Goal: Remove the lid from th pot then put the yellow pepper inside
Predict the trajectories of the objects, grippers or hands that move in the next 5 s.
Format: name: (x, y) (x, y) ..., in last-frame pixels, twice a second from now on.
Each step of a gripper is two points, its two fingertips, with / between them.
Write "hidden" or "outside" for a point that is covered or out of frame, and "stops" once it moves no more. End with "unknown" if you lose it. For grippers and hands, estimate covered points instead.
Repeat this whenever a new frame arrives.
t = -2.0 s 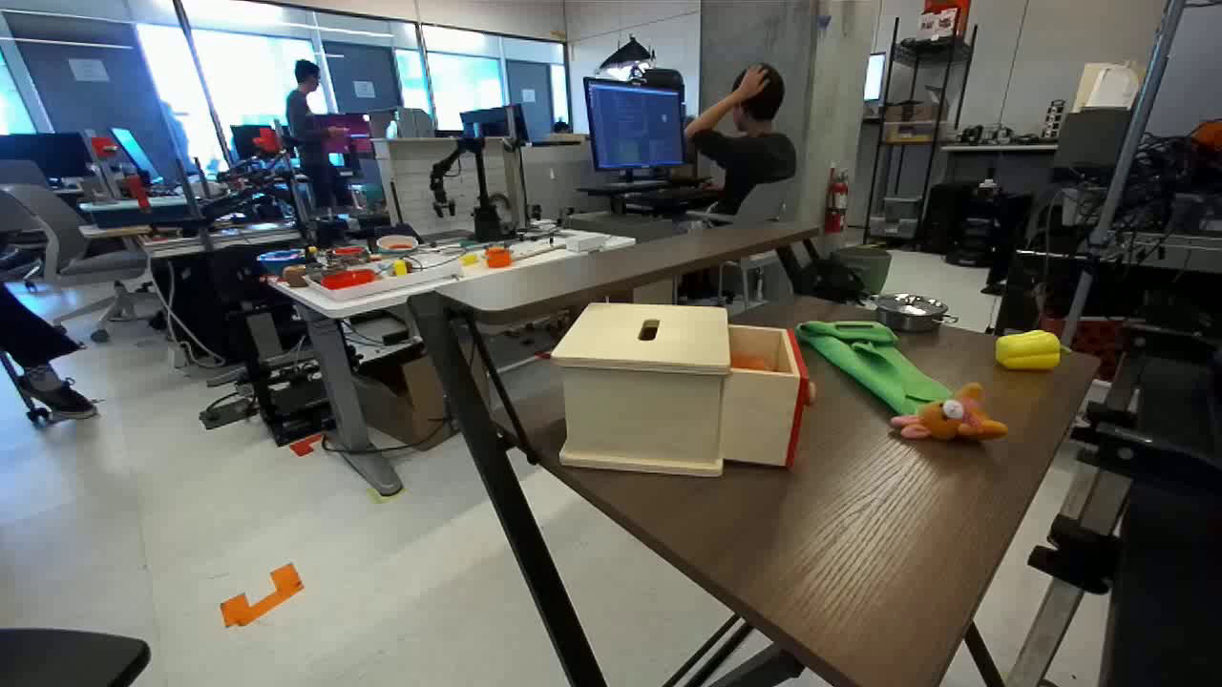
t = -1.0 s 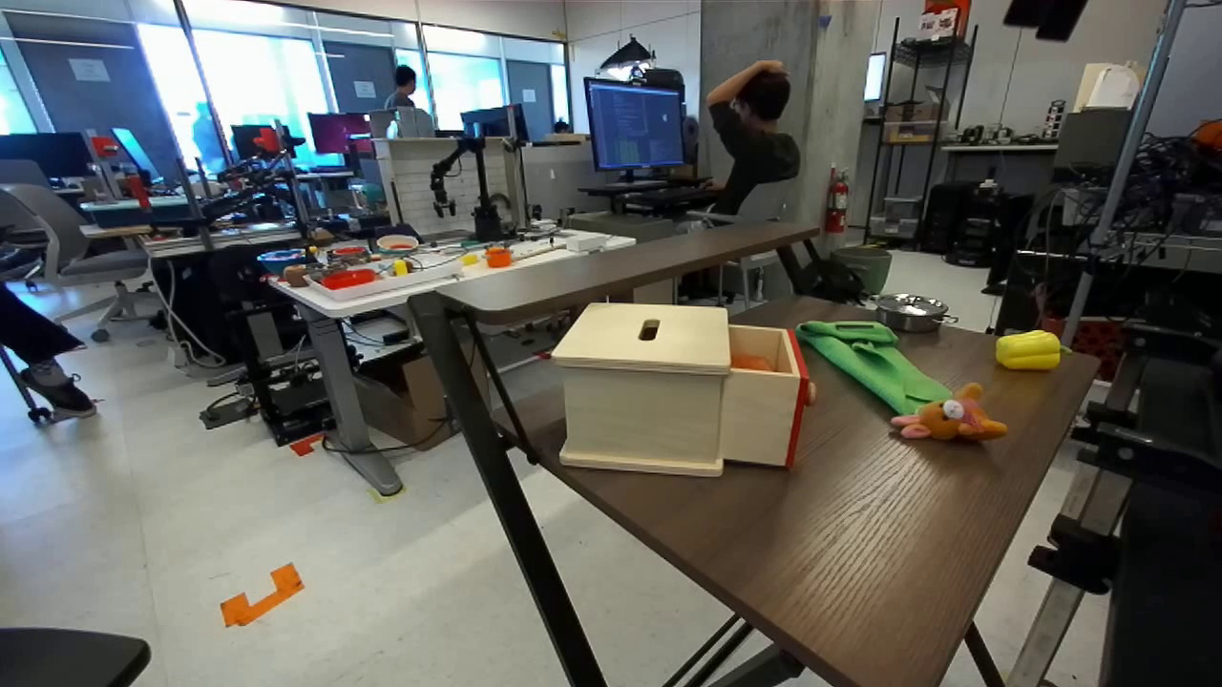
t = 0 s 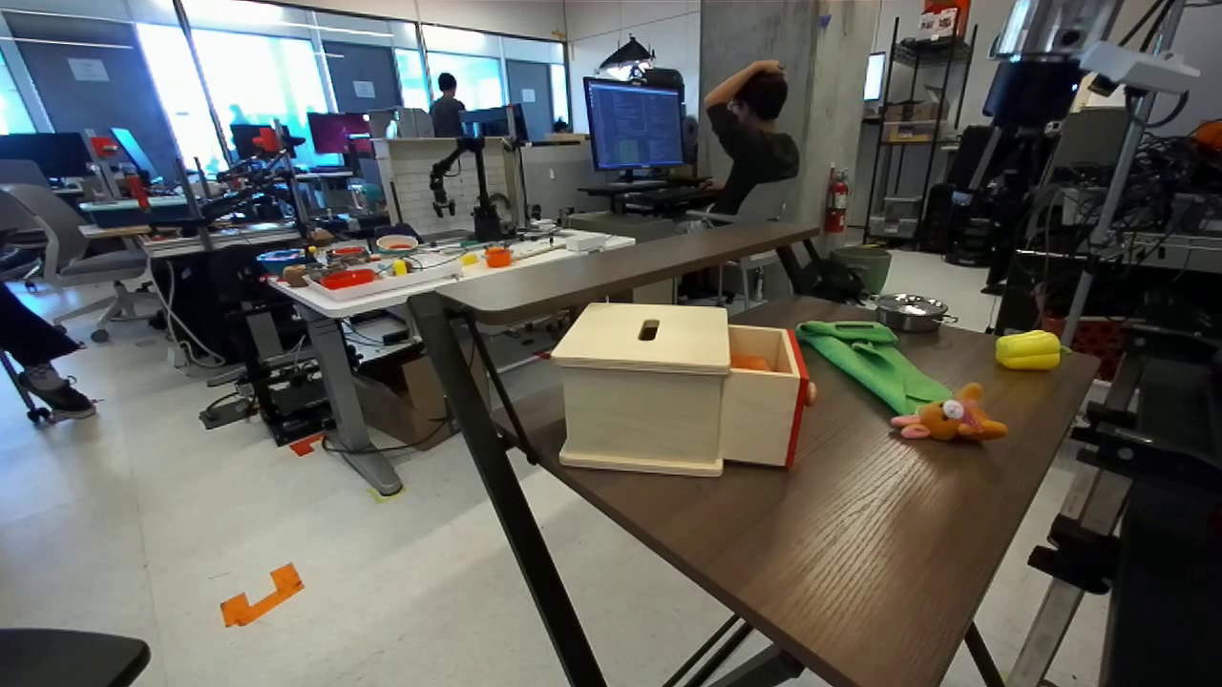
silver pot lid: (913, 303) (913, 303) (913, 303) (913, 303) (913, 303) (907, 302) (879, 294) (846, 290) (841, 313) stops
gripper: (1002, 222)/(961, 226) (984, 254)/(943, 258) (963, 283)/(921, 288) (937, 292)/(895, 295) (915, 301)/(897, 302) (905, 297)/(895, 298) (875, 272)/(866, 272) (846, 281)/(837, 281) (841, 313)/(832, 314) stops

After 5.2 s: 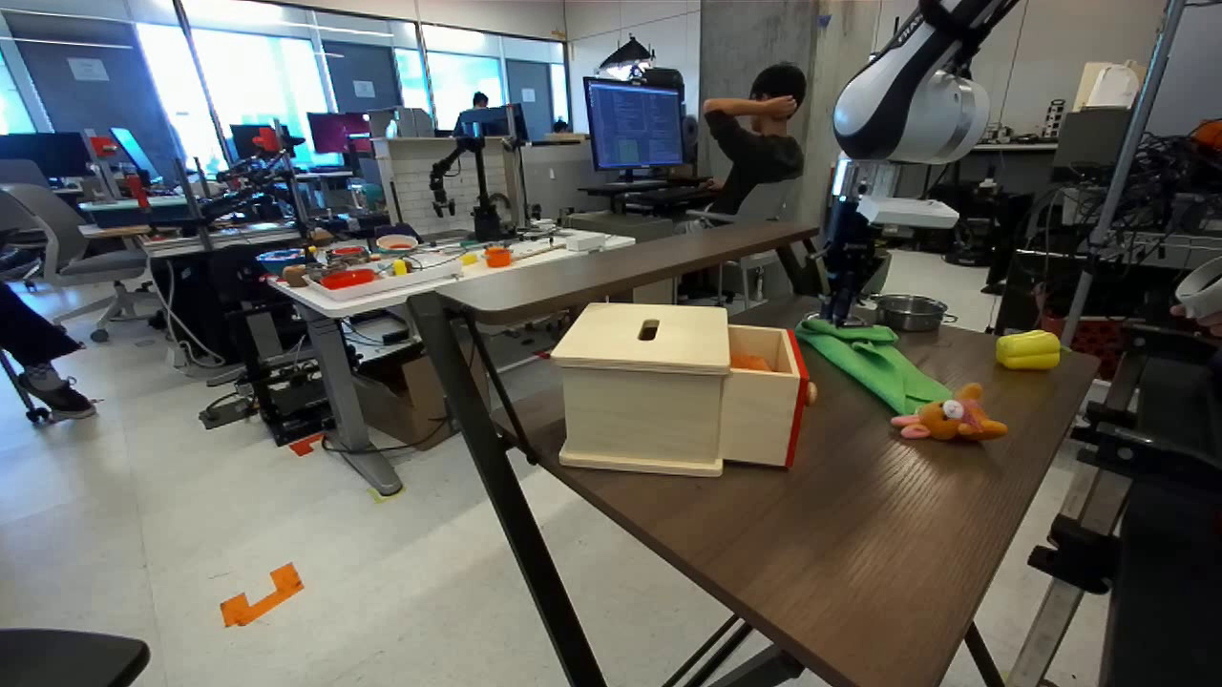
gripper: (841, 318)/(828, 318) (849, 305)/(812, 306) (843, 273)/(799, 276) (896, 273)/(867, 284) (1023, 283)/(1028, 306) (1107, 288)/(1129, 318) (1116, 285)/(1133, 312) (1070, 298)/(1077, 322) (1031, 327)/(1043, 351) (1031, 339)/(1037, 351) (1030, 336)/(1034, 346)

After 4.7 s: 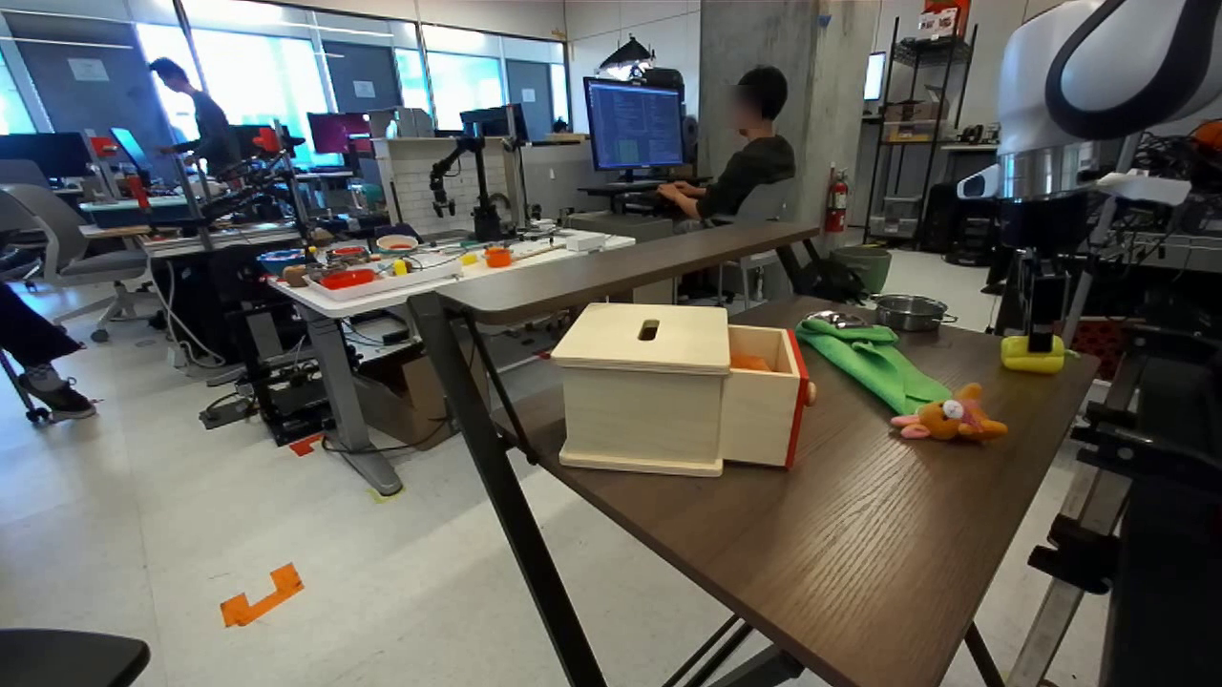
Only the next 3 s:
yellow pepper: (1033, 353) (1010, 333) (980, 299) (951, 279) (927, 290) (915, 296) (908, 304)
gripper: (1035, 339)/(1041, 350) (1017, 325)/(1019, 334) (987, 274)/(984, 281) (961, 267)/(954, 273) (938, 279)/(928, 285) (928, 285)/(916, 291) (926, 288)/(909, 296)

